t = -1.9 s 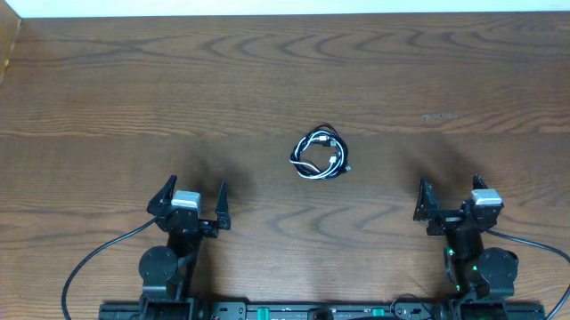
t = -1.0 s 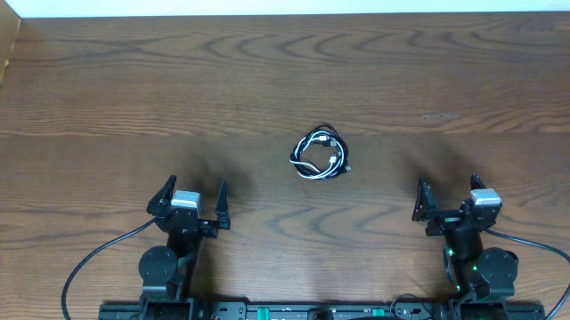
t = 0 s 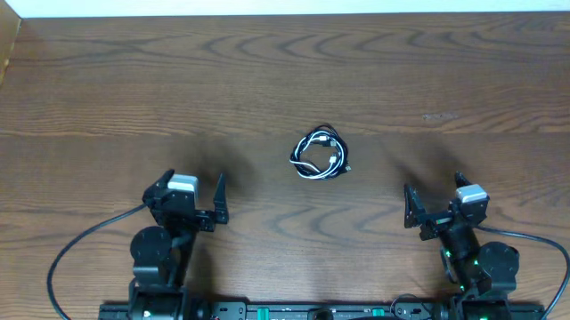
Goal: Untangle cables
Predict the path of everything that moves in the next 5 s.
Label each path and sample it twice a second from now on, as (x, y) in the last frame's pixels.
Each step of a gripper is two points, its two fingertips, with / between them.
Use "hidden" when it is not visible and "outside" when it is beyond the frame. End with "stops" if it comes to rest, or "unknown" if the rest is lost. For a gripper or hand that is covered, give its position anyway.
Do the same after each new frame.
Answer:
black cable: (321, 151) (321, 151) (321, 151) (321, 151) (321, 151) (321, 151) (321, 151) (321, 151) (323, 151) (338, 151) (336, 136)
white cable: (320, 155) (320, 155) (320, 155) (320, 155) (320, 155) (320, 155) (320, 155) (320, 155) (321, 155) (335, 152) (335, 138)
robot's left gripper: (174, 172)/(221, 177) (206, 146)/(249, 161) (249, 135)/(288, 146) (256, 141)/(293, 148) (266, 146)/(294, 142) (291, 165)/(304, 156) (286, 168)/(299, 158) (284, 162)/(296, 152) (296, 165)/(297, 164) (312, 150)/(313, 149) (325, 129)/(327, 129)
robot's right gripper: (406, 186)/(452, 175) (398, 174)/(442, 157) (390, 145)/(430, 134) (379, 130)/(412, 130) (351, 148)/(376, 150) (361, 157)/(384, 164) (366, 160)/(390, 168) (366, 157)/(391, 165) (366, 157)/(391, 165) (357, 153)/(382, 160) (354, 147)/(374, 153)

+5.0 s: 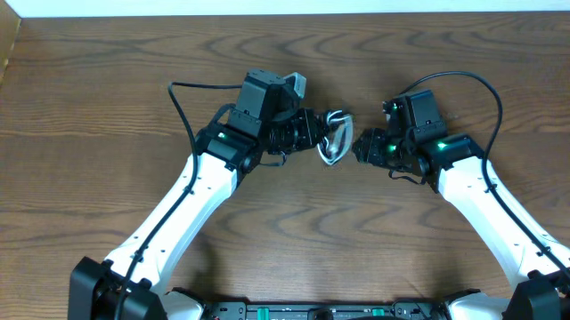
black cable: (336, 136) (325, 146) (333, 143) (346, 138) (346, 108) (346, 108) (346, 108) (346, 108) (347, 108) (347, 108) (346, 116)
white cable: (335, 138) (326, 145) (332, 143) (342, 139) (344, 110) (344, 110) (344, 110) (344, 110) (344, 110) (345, 111) (344, 118)
robot's left gripper: (325, 129)/(327, 129) (325, 129)/(326, 129) (321, 129)/(322, 129) (330, 107)/(331, 107) (307, 92)/(308, 92) (299, 108)/(309, 106) (324, 94)/(338, 91) (329, 114)/(341, 108) (330, 118)/(342, 113) (329, 119)/(341, 114) (317, 140)/(324, 139)
robot's right gripper: (354, 147)/(374, 153) (345, 146)/(365, 151) (340, 132)/(362, 132) (342, 142)/(355, 147) (365, 157)/(377, 163) (396, 156)/(415, 168) (416, 152)/(438, 165) (417, 159)/(438, 171) (418, 161)/(440, 172) stops

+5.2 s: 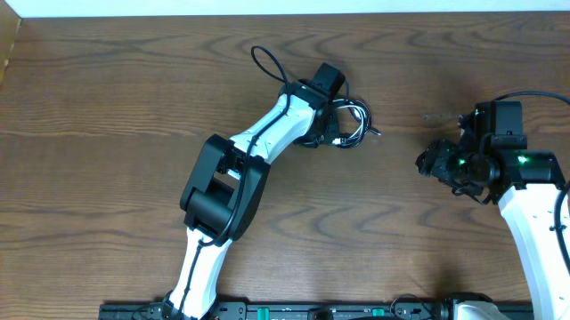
black cable: (345, 122) (350, 120) (350, 126) (348, 131) (348, 131) (348, 131) (348, 131) (346, 133) (342, 138) (342, 134) (341, 132)
white cable: (344, 123) (348, 122) (349, 128) (346, 132) (346, 132) (346, 132) (346, 133) (345, 135) (343, 140) (342, 136) (342, 133)
robot's left gripper: (317, 139)/(323, 138) (322, 131)/(327, 130) (321, 131)/(322, 131) (320, 114)/(326, 114) (332, 128)/(342, 126) (321, 130)/(331, 129) (318, 127)/(327, 126) (319, 131)/(325, 130) (319, 137)/(320, 137) (338, 115)/(340, 115) (343, 111)/(344, 111)
robot's right gripper: (419, 160)/(444, 172) (418, 161)/(444, 173) (401, 148)/(428, 158) (376, 146)/(397, 153) (384, 152)/(404, 160) (387, 156)/(410, 166) (387, 158)/(411, 168) (387, 159)/(412, 169) (386, 158)/(413, 168) (368, 143)/(393, 150) (363, 137)/(385, 143)

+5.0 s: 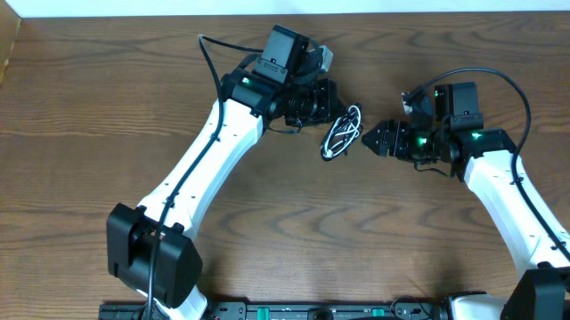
black cable: (341, 132) (342, 133) (354, 132) (366, 145) (378, 158) (382, 161) (392, 171) (396, 177) (393, 176) (385, 174) (369, 170)
white cable: (342, 132) (343, 134) (352, 133) (365, 147) (376, 161) (381, 164) (394, 172) (398, 175) (394, 175) (386, 172) (369, 169)
robot's left gripper: (342, 111)/(344, 111) (345, 114)/(346, 113) (327, 122)/(334, 121) (326, 128)/(342, 128) (354, 149)/(368, 149) (368, 150)/(381, 152) (370, 163)/(375, 164) (370, 166)/(372, 166) (368, 166)/(370, 166) (363, 165)/(365, 165) (342, 159)/(343, 159)
robot's right gripper: (363, 138)/(386, 144) (347, 125)/(357, 128) (358, 133)/(358, 133) (377, 146)/(377, 146) (381, 149)/(381, 149) (381, 150)/(381, 150) (379, 146)/(379, 146) (389, 148)/(392, 150) (383, 156)/(392, 159) (375, 152)/(377, 153) (389, 142)/(389, 142)

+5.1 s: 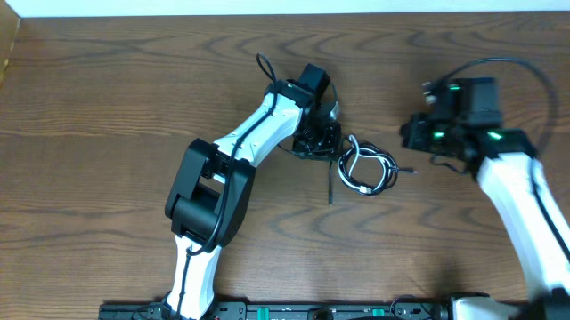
black cable: (364, 169) (370, 171) (356, 155) (344, 141) (344, 137) (348, 140) (345, 148) (341, 153) (335, 156) (328, 158) (321, 158)
white cable: (365, 168) (370, 169) (357, 154) (347, 139) (348, 134) (355, 139) (368, 151) (371, 160) (359, 165) (345, 166) (335, 163)
robot's left gripper: (335, 159)/(336, 159) (342, 161)/(343, 161) (340, 138)/(341, 137) (342, 133)/(343, 133) (341, 134)/(342, 133) (341, 135)/(342, 134) (308, 139)/(309, 139) (274, 138)/(275, 137) (248, 143)/(249, 143) (259, 144)/(271, 144) (294, 131)/(312, 131)
robot's right gripper: (404, 128)/(404, 128) (404, 133)/(409, 135) (365, 139)/(377, 142) (350, 135)/(359, 138) (351, 121)/(362, 126) (376, 130)/(381, 132) (430, 165)/(430, 165) (448, 181)/(448, 181) (459, 191)/(459, 191) (416, 163)/(426, 166) (398, 151)/(410, 155)

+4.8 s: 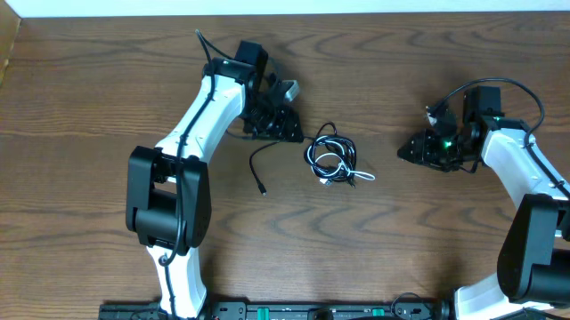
black cable: (321, 158) (321, 158) (321, 158) (322, 159) (330, 153) (342, 146) (353, 143) (353, 155) (363, 132) (340, 123) (334, 124)
white cable: (335, 163) (335, 163) (335, 163) (336, 163) (341, 154) (351, 146) (359, 141) (357, 149) (371, 132) (346, 124) (339, 121)
robot's left gripper: (286, 137)/(302, 138) (303, 144)/(323, 146) (301, 144)/(313, 145) (306, 150)/(317, 151) (312, 149)/(314, 149) (336, 121)/(337, 122) (339, 126)/(341, 127) (351, 132)/(353, 132) (351, 109)/(351, 109) (331, 100)/(332, 100) (327, 99)/(328, 99)
robot's right gripper: (399, 153)/(411, 156) (397, 151)/(410, 156) (396, 152)/(411, 157) (395, 153)/(411, 159) (394, 147)/(402, 150) (386, 119)/(401, 119) (372, 135)/(390, 139) (372, 140)/(388, 147) (369, 136)/(386, 143) (393, 118)/(414, 124) (349, 127)/(368, 125)

